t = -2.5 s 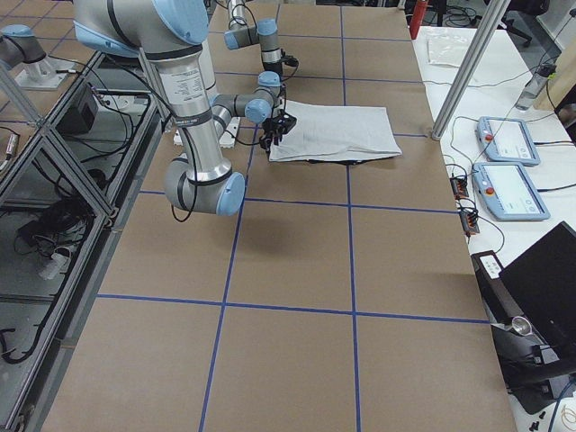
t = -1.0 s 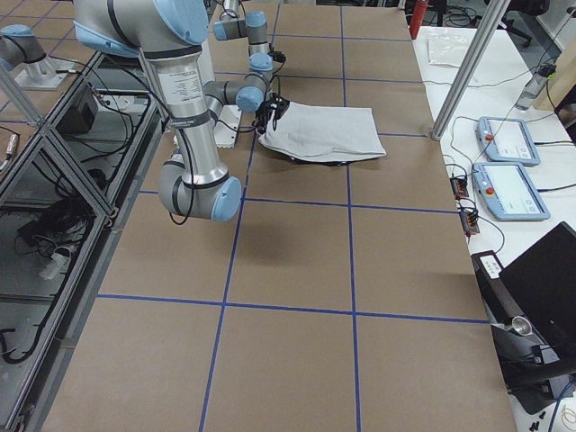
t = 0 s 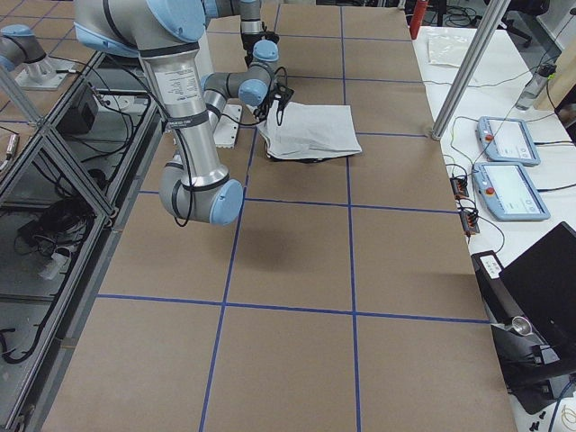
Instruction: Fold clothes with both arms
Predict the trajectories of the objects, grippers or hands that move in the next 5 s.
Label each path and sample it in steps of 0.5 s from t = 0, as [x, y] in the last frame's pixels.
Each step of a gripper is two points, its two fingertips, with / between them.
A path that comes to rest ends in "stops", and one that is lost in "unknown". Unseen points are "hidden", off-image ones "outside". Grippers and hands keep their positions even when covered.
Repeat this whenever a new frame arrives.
light grey shirt with black trim: [309, 131] [313, 131] [318, 130] [320, 130] [321, 129] stops
robot's left gripper: [256, 83]/[256, 83] [282, 78]/[282, 78] [300, 77]/[300, 77] [312, 82]/[312, 82] [318, 86]/[319, 86] [324, 90]/[325, 90] [336, 93]/[336, 93] [337, 94]/[337, 94] [337, 93]/[340, 93] [337, 84]/[348, 85] [331, 88]/[338, 89]
robot's right gripper: [265, 119]/[264, 120] [287, 115]/[286, 116] [303, 114]/[302, 115] [317, 113]/[317, 114] [325, 115]/[324, 116] [331, 121]/[330, 122] [333, 127]/[333, 128] [336, 128]/[336, 129] [340, 124]/[335, 130] [345, 117]/[335, 132] [345, 114]/[335, 129]

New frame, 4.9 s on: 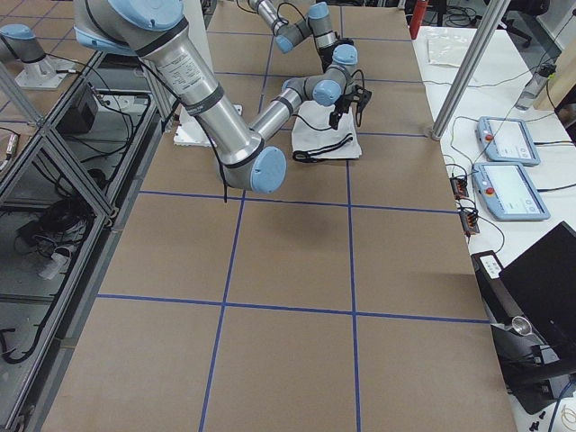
robot's left gripper: [333, 87]/[341, 89] [324, 88]/[327, 88] [320, 91]/[321, 89] [313, 97]/[315, 93] [310, 104]/[313, 100] [310, 106]/[314, 102] [309, 106]/[313, 102] [308, 106]/[312, 102] [304, 107]/[308, 103] [298, 107]/[301, 103] [294, 106]/[298, 102]
robot's right gripper: [345, 114]/[335, 129] [347, 110]/[338, 126] [351, 113]/[343, 131] [352, 115]/[344, 133] stops

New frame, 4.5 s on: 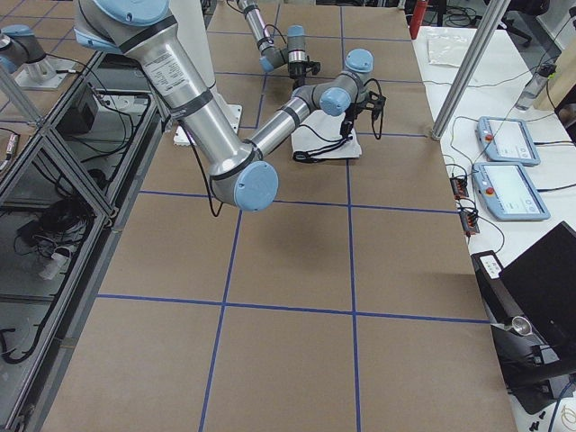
robot's left gripper: [298, 107]/[301, 103] [294, 106]/[298, 102] [291, 101]/[294, 97] [299, 90]/[301, 86] [319, 69]/[321, 65] [343, 37]/[344, 38] outside/[354, 5] outside outside outside outside
robot's right gripper: [353, 120]/[345, 137] [353, 120]/[345, 137] [353, 120]/[345, 137] [355, 119]/[346, 136] [360, 129]/[355, 148] [367, 162]/[366, 182] [362, 207]/[366, 229] [342, 244]/[350, 270] [333, 250]/[340, 277] [329, 254]/[335, 282] [321, 265]/[322, 296]

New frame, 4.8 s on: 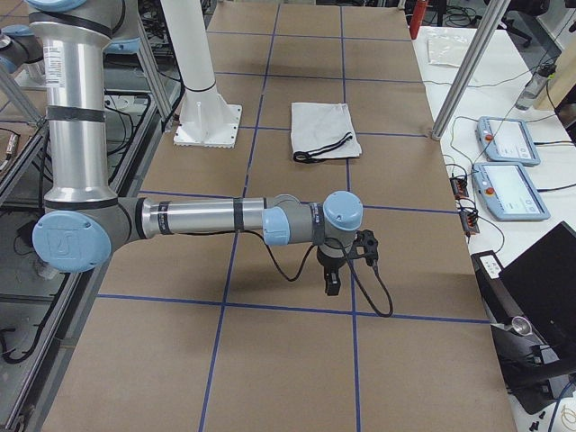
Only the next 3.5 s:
robot's right gripper: [324, 261]/[328, 291] [316, 269]/[316, 301] [311, 273]/[308, 305] stops

